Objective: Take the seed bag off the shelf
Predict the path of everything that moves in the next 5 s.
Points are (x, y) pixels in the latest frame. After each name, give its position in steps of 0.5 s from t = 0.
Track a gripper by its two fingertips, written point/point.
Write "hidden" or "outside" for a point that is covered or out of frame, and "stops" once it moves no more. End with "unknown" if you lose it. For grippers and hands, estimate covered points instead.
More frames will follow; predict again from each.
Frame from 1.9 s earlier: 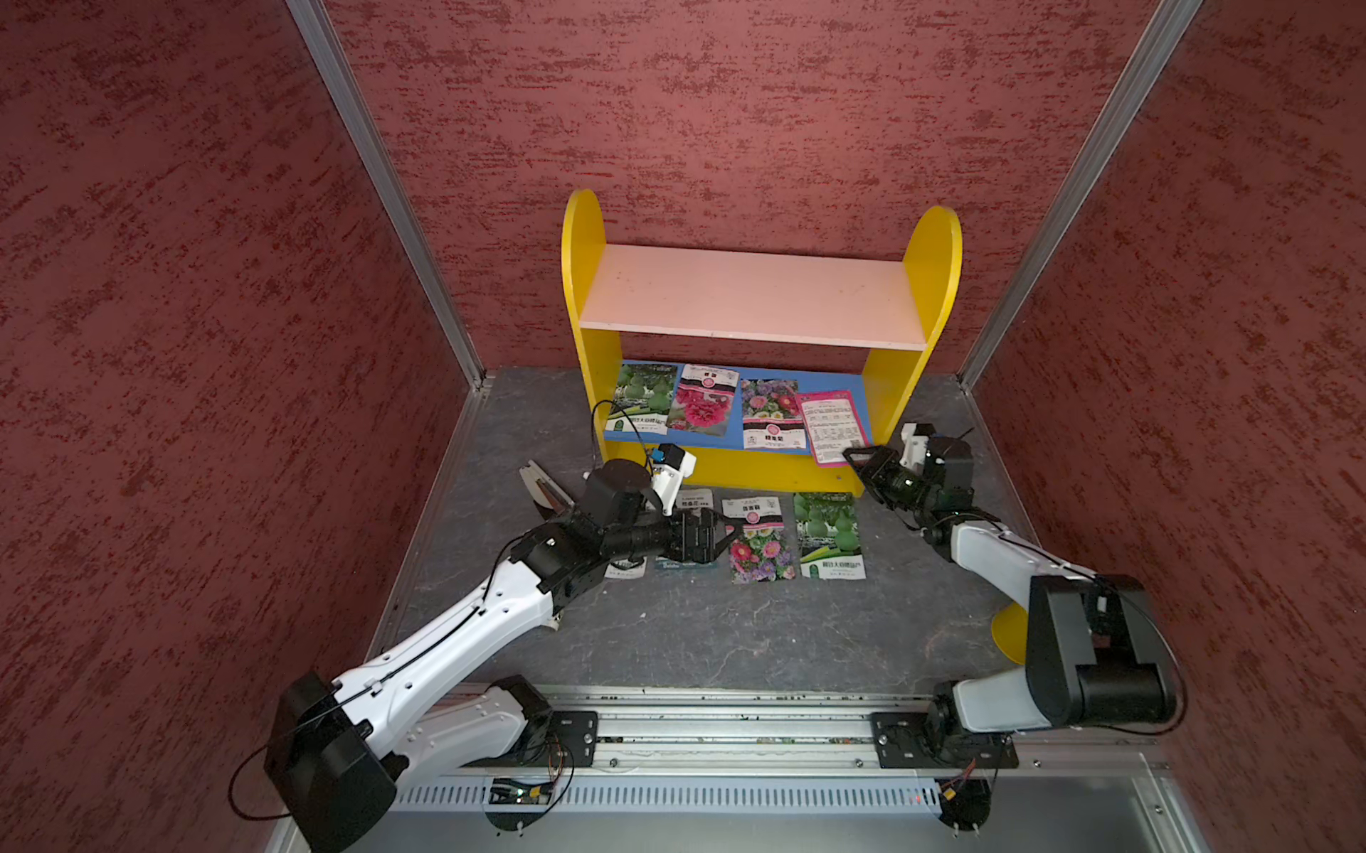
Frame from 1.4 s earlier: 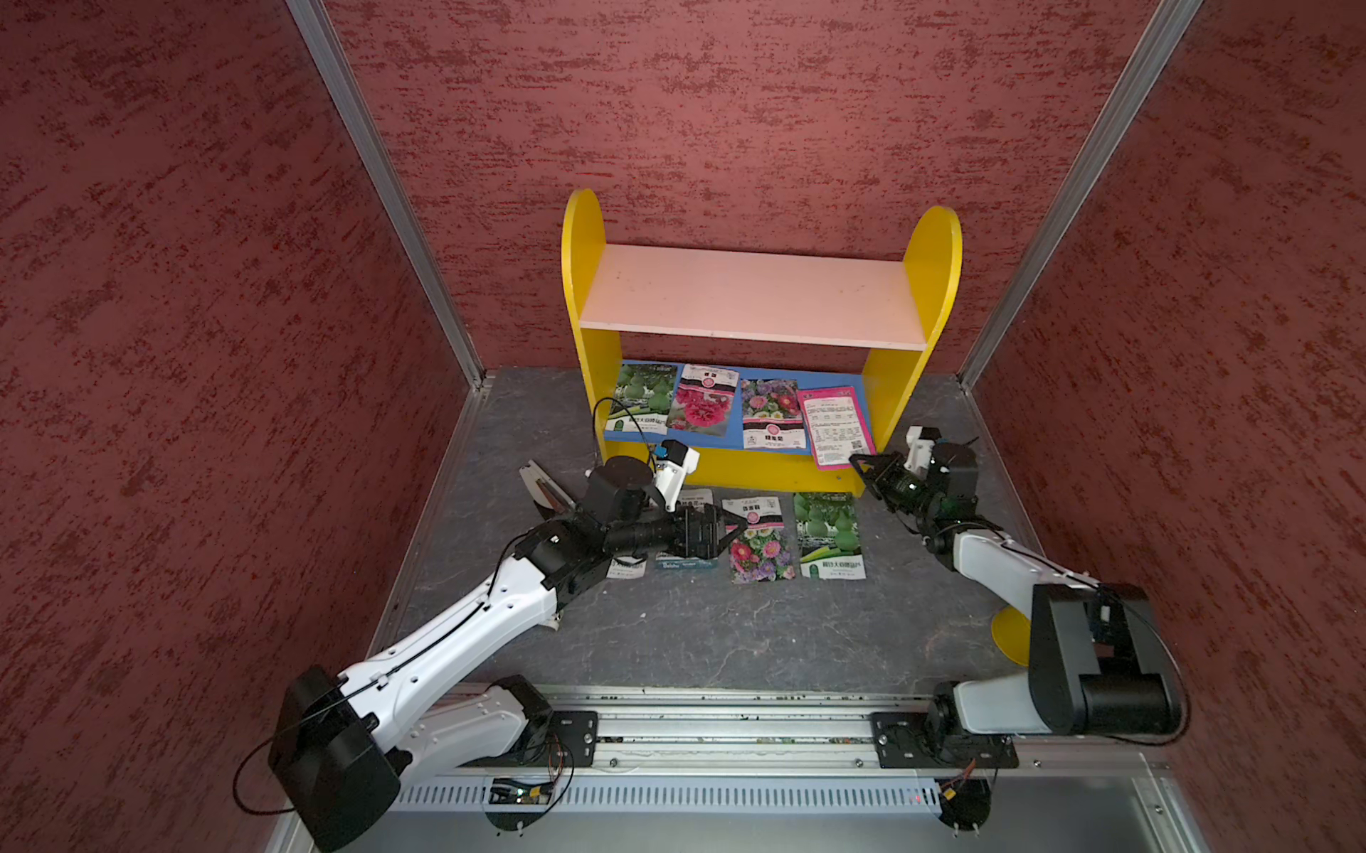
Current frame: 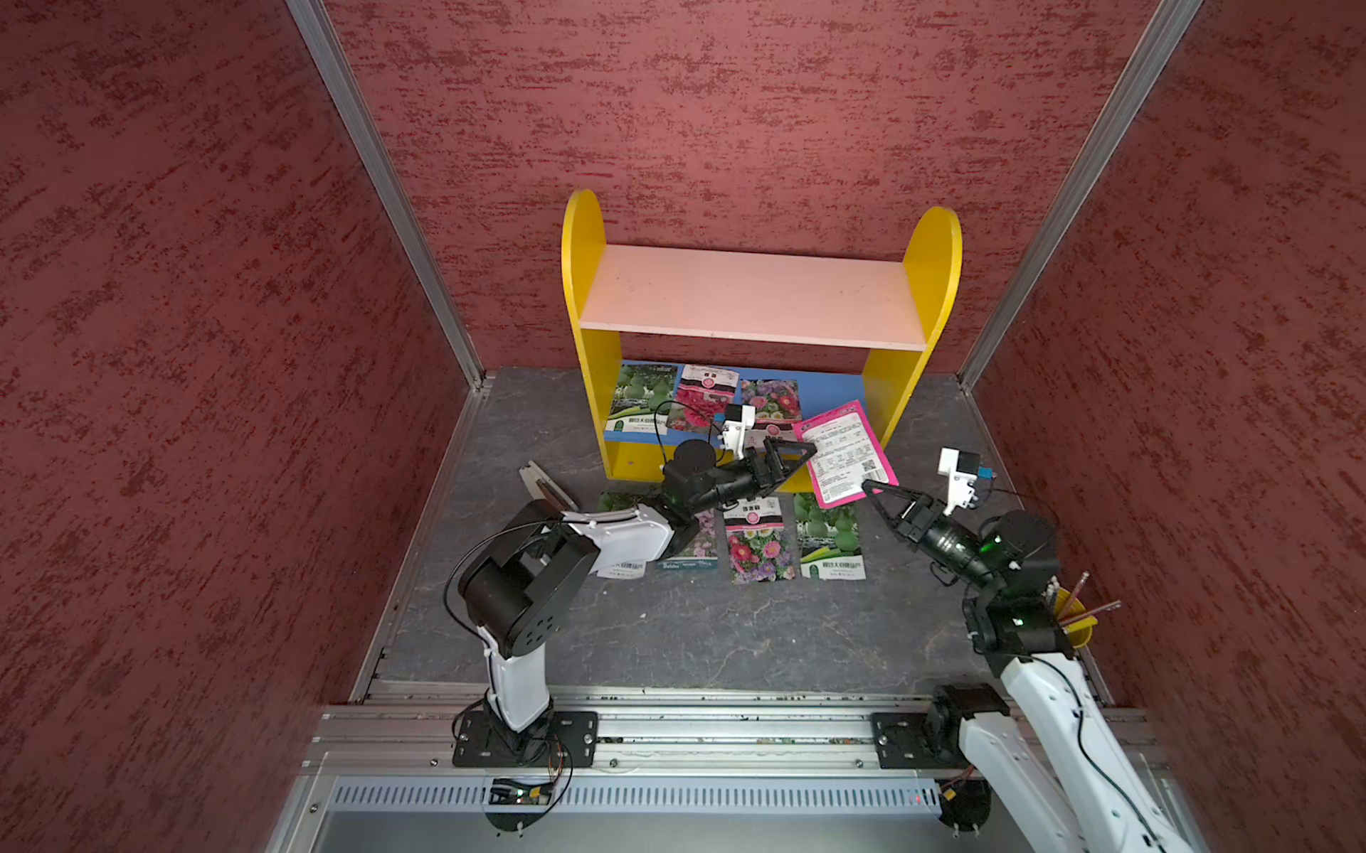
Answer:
pink-bordered seed bag with white label: (845, 454) (834, 456) (793, 456) (776, 478) (779, 488) (783, 488) (779, 487) (769, 510) (728, 558) (672, 600) (613, 619)
robot's left gripper: (799, 463)/(815, 449) (817, 450)/(821, 446) (780, 448)/(780, 447) (768, 472)/(768, 471) (777, 476)/(777, 476) (778, 477)/(778, 477) (776, 474)/(779, 473) (713, 461)/(740, 456) (642, 482)/(681, 484) (606, 498)/(648, 499) (597, 505)/(639, 503)
robot's right gripper: (864, 483)/(864, 484) (854, 491)/(854, 491) (846, 489)/(856, 495) (827, 491)/(829, 492) (813, 491)/(815, 490) (808, 492)/(816, 491) (804, 492)/(804, 492) (793, 503)/(793, 503) (745, 573)/(745, 573) (679, 607)/(680, 607) (624, 619)/(625, 619)

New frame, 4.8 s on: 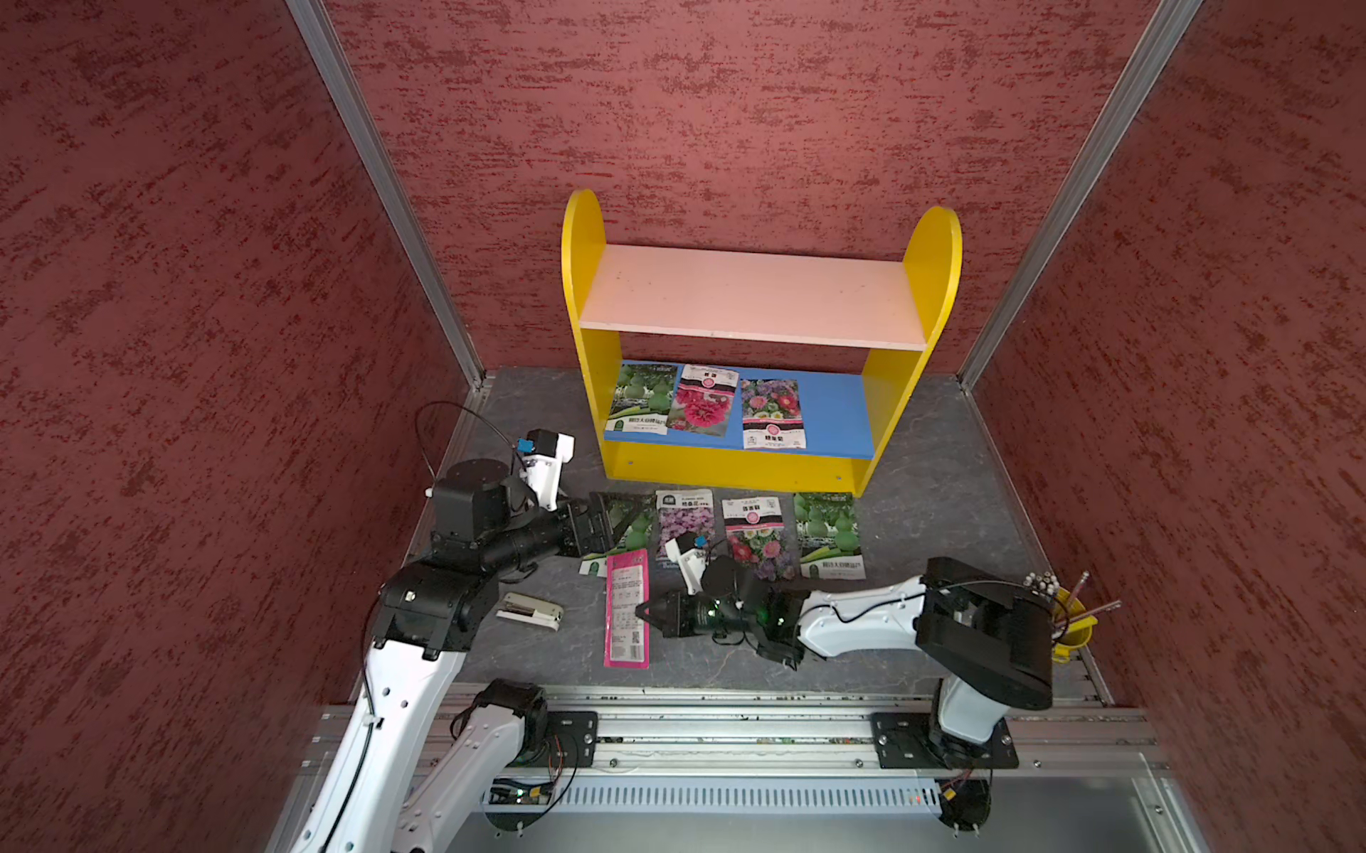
pink-bordered seed bag with white label: (628, 610) (608, 624) (604, 630) stops
robot's left gripper: (599, 503)/(641, 502) (596, 507)/(638, 506) (597, 510)/(638, 508) (597, 513)/(639, 511) (597, 513)/(638, 510) (596, 513)/(637, 510) (573, 505)/(618, 495) (523, 501)/(568, 477) stops
robot's right gripper: (637, 611)/(638, 611) (623, 624)/(624, 624) (625, 633)/(626, 633) (623, 637)/(626, 638) (618, 632)/(634, 633) (636, 626)/(656, 622) (595, 635)/(623, 616) (590, 671)/(622, 638) (584, 679)/(614, 640) (590, 673)/(619, 635) (597, 656)/(626, 621)

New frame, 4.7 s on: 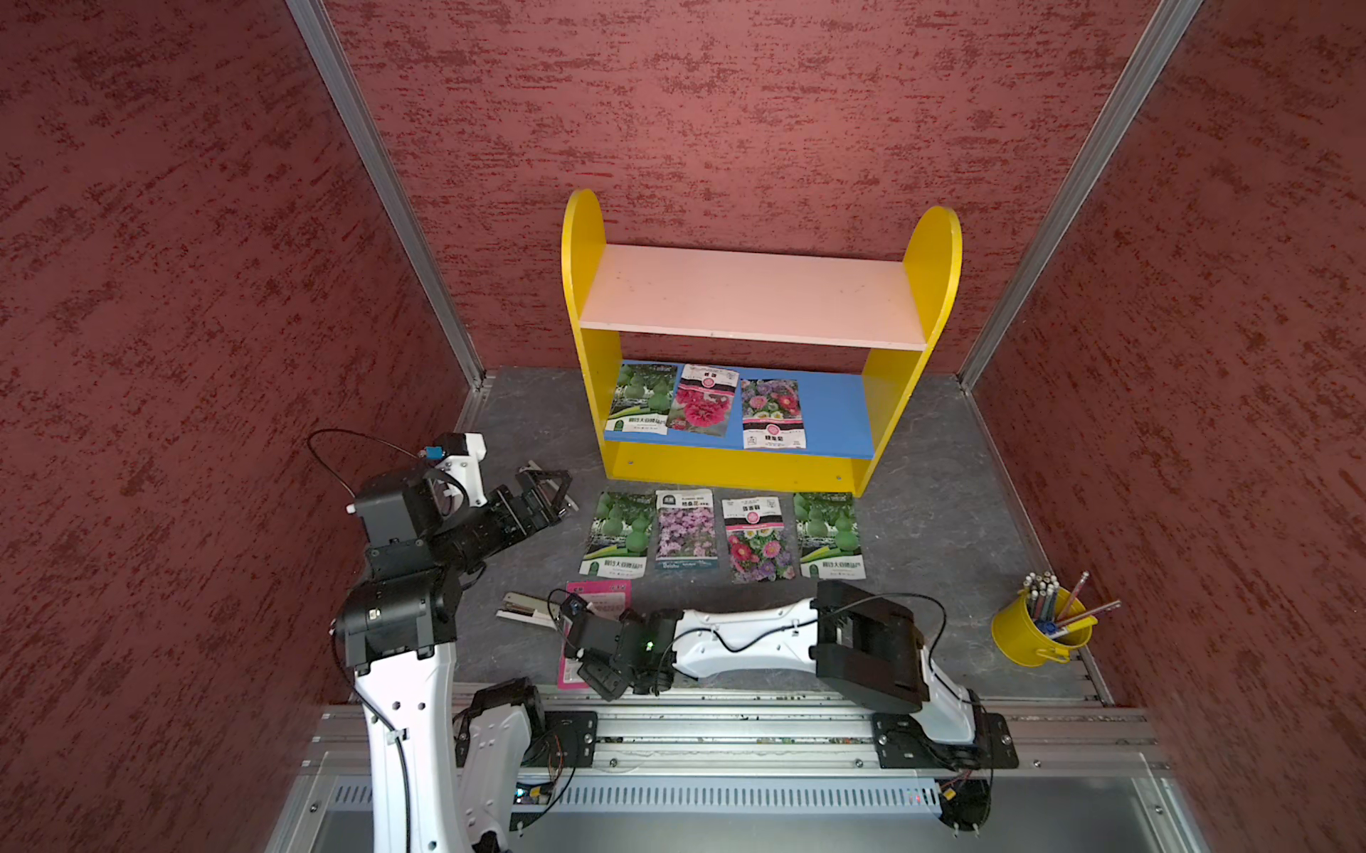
robot's left gripper: (527, 499)/(568, 476) (527, 498)/(568, 475) (537, 484)/(575, 465) (606, 482)/(645, 479) (653, 508)/(694, 509) (669, 525)/(710, 527) stops
robot's right gripper: (594, 667)/(623, 630) (599, 650)/(628, 616) (609, 621)/(642, 584) (688, 537)/(730, 511) (725, 456)/(767, 442) (753, 409)/(794, 402) (752, 410)/(793, 402) (763, 432)/(803, 425) (769, 422)/(811, 416) (792, 445)/(829, 447) (797, 453)/(824, 466)

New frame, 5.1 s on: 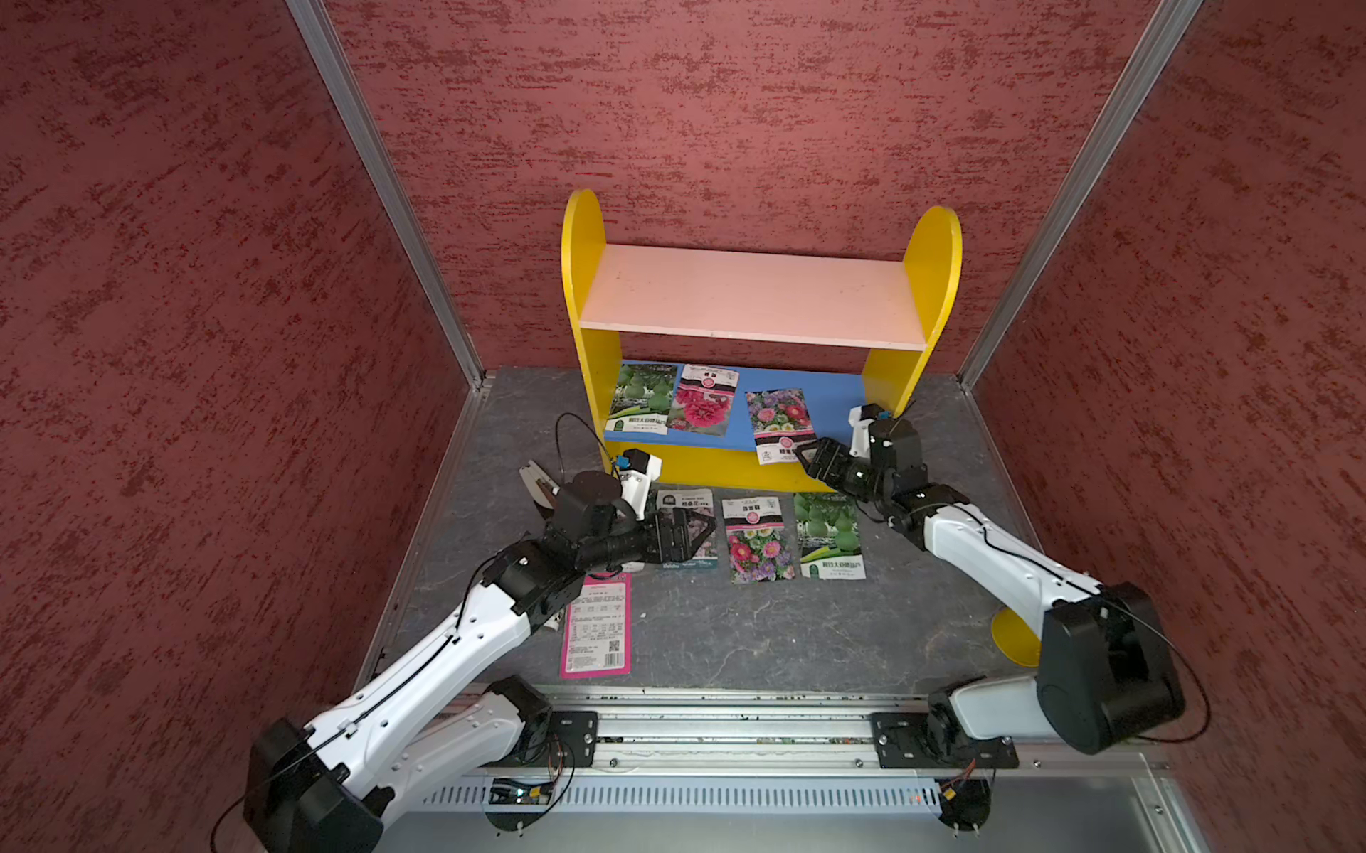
seed bag with multicolored flowers: (781, 424) (781, 424) (784, 423) (789, 420) (798, 411) (808, 419) (813, 434) (809, 445) (798, 454) (796, 472) (847, 509)
robot's left gripper: (673, 523)/(715, 524) (672, 524)/(714, 524) (672, 523)/(713, 524) (683, 521)/(721, 519) (708, 507)/(737, 497) (743, 480)/(762, 467) (769, 473)/(783, 460) (777, 465)/(787, 455) (784, 457)/(784, 457) (782, 475)/(782, 475) (837, 510)/(838, 510)
robot's right gripper: (798, 449)/(822, 462) (794, 447)/(811, 461) (802, 450)/(809, 456) (811, 443)/(812, 443) (818, 439)/(818, 439) (836, 455)/(836, 455) (846, 471)/(847, 471) (833, 478)/(833, 478) (825, 486)/(827, 487) (834, 501)/(860, 507) (863, 517)/(904, 517)

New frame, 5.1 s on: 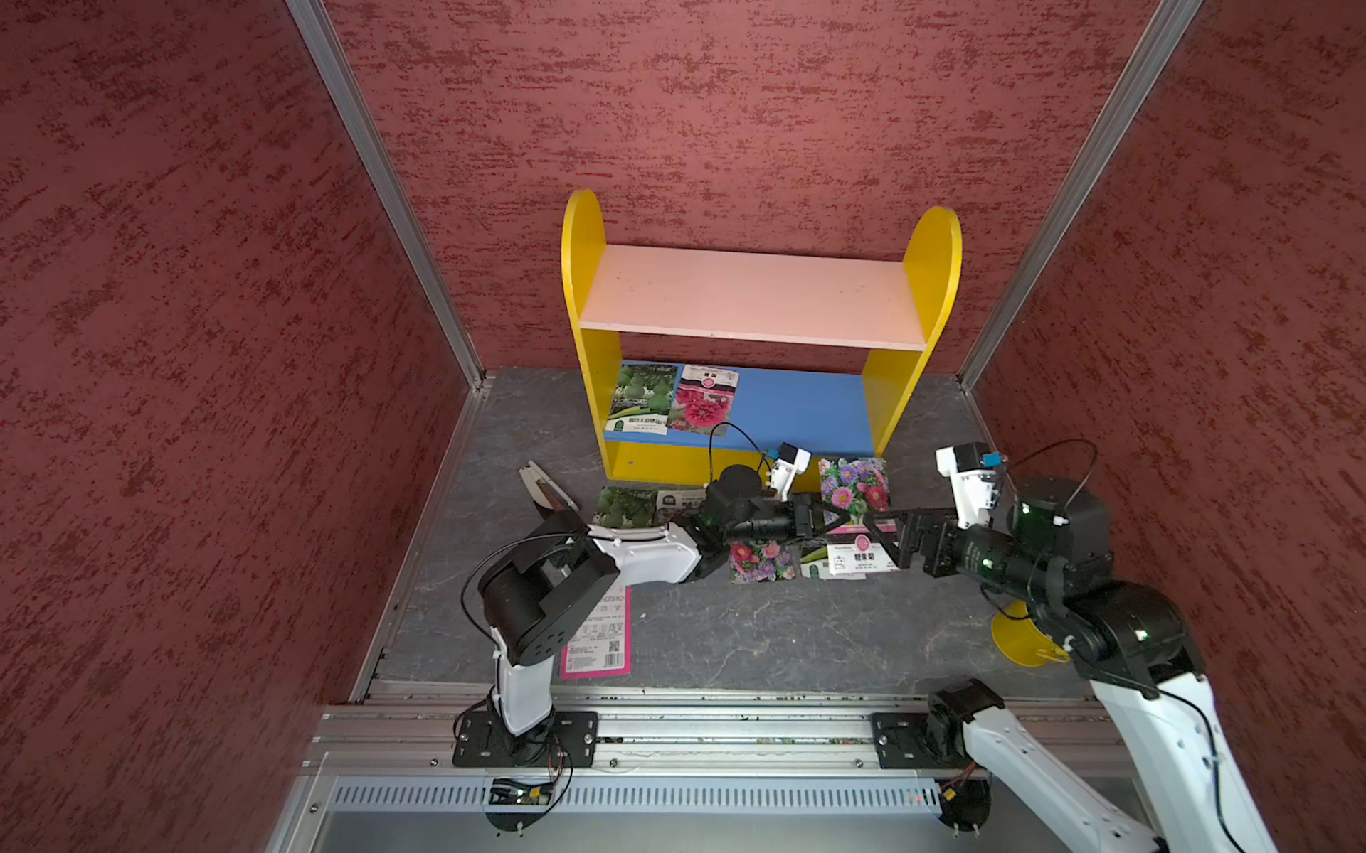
seed bag with multicolored flowers: (858, 516) (896, 522) (913, 528) (911, 533) (909, 537) (905, 542) stops
robot's left gripper: (848, 516)/(848, 516) (889, 523)/(890, 523) (908, 534)/(908, 534) (909, 534)/(909, 533) (902, 537)/(908, 535) (884, 534)/(916, 525) (868, 543)/(916, 530) (872, 545)/(917, 535) (841, 518)/(876, 508) (756, 480)/(800, 482) (696, 435)/(746, 441)
robot's right gripper: (863, 518)/(906, 515) (869, 547)/(909, 524) (870, 558)/(910, 535) (871, 558)/(911, 535) (871, 558)/(912, 536) (872, 557)/(913, 535) (873, 557)/(914, 536) (866, 555)/(904, 534) (849, 536)/(882, 518) (805, 493)/(845, 483) (768, 496)/(814, 483)

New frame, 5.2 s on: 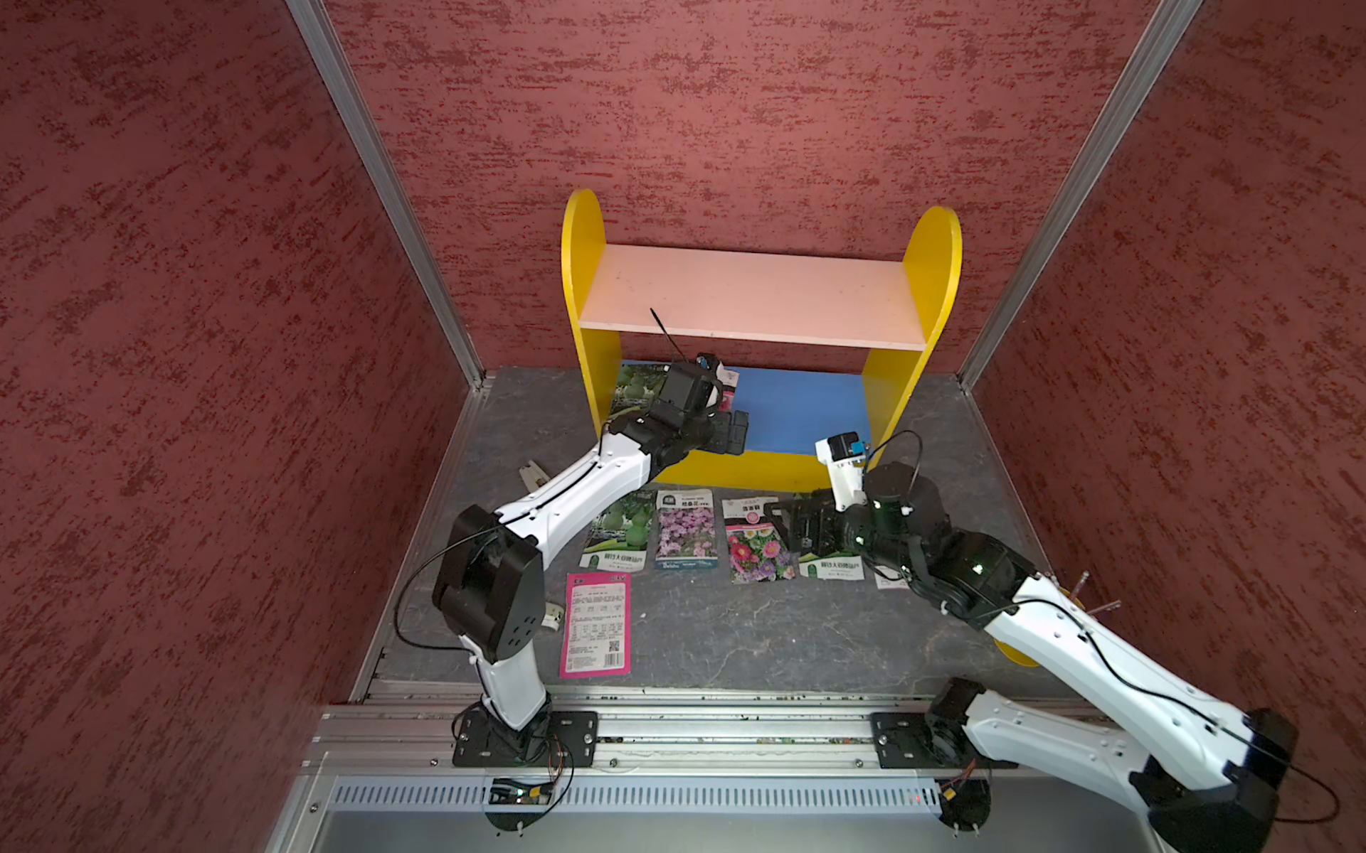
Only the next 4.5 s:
robot's left gripper: (695, 417)/(745, 426) (691, 403)/(739, 414) (686, 392)/(733, 401) (694, 405)/(741, 416) (697, 422)/(745, 432) (681, 413)/(732, 420) (642, 499)/(689, 502) (648, 526)/(689, 522) stops
robot's right gripper: (765, 509)/(811, 496) (756, 522)/(801, 507) (757, 526)/(803, 511) (758, 531)/(805, 517) (759, 527)/(806, 514) (755, 496)/(797, 499) (738, 473)/(762, 486) (731, 451)/(747, 466) (731, 440)/(743, 452) (741, 441)/(741, 442)

